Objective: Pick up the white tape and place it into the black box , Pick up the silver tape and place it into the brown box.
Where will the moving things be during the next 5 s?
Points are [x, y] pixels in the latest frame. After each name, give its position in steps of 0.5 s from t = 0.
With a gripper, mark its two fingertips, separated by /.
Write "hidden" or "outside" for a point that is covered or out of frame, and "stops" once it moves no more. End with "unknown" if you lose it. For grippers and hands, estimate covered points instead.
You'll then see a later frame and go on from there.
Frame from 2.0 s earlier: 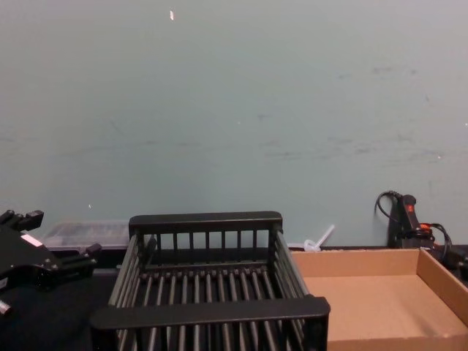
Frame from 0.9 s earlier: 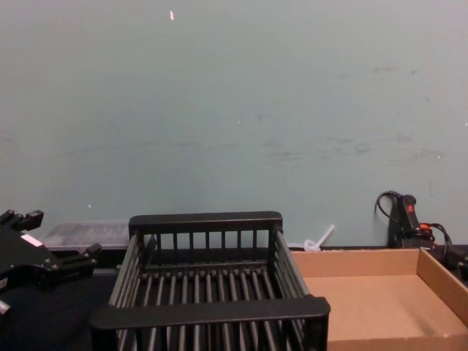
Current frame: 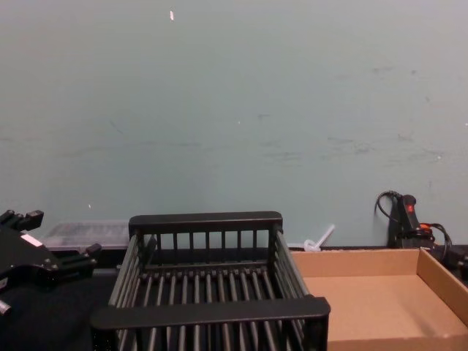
right gripper: [461, 269]/[467, 256] [445, 261]/[467, 252] outside outside outside outside outside outside outside outside outside

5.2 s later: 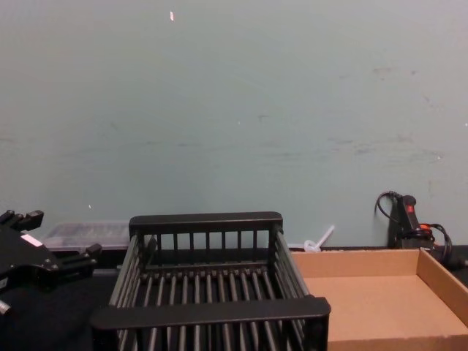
silver tape roll: hidden hidden [449, 312] [432, 287] [403, 247] [377, 259] [375, 281] [375, 300] stops
right gripper: outside outside [458, 294]/[464, 287] [440, 271]/[447, 265] [409, 233]/[417, 230] [381, 246]/[388, 243] [378, 255]/[388, 251] [371, 256]/[396, 247] [364, 257]/[405, 241] [361, 258]/[409, 238] [373, 260]/[420, 242]

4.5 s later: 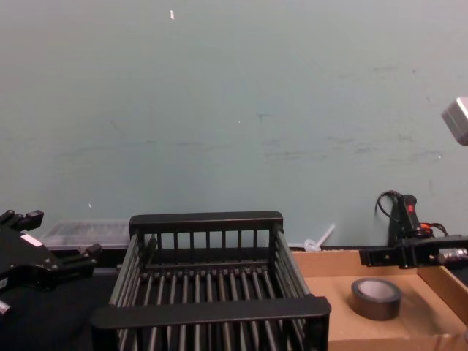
right gripper: [361, 258]/[409, 238] [373, 260]/[420, 242] [386, 287]/[431, 265] [397, 333]/[435, 312] [383, 345]/[417, 339] [339, 350]/[377, 346] outside outside outside outside outside

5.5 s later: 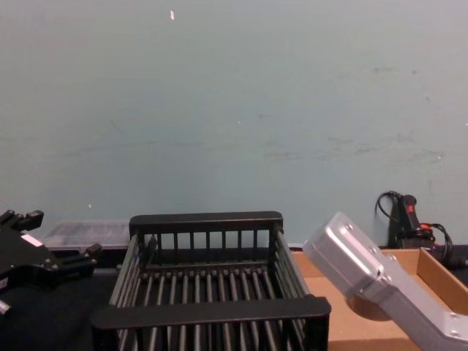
white tape roll: hidden hidden hidden hidden [251, 336] [252, 273] [240, 250] [232, 248] [229, 276] [227, 304] [227, 304]
right gripper: outside outside outside outside [267, 324]/[272, 315] [265, 249]/[271, 242] [254, 229]/[260, 225] [245, 222]/[254, 218] [240, 232]/[254, 226] [235, 242]/[253, 234] [224, 247]/[262, 229]

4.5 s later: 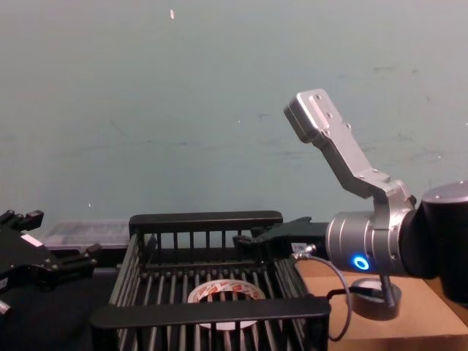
right gripper: [235, 242]/[253, 234] [224, 247]/[262, 229] [234, 245]/[277, 223] [248, 241]/[294, 216] [329, 228]/[376, 210] [386, 234]/[441, 213] [393, 247]/[450, 220] [392, 252]/[449, 222] stops

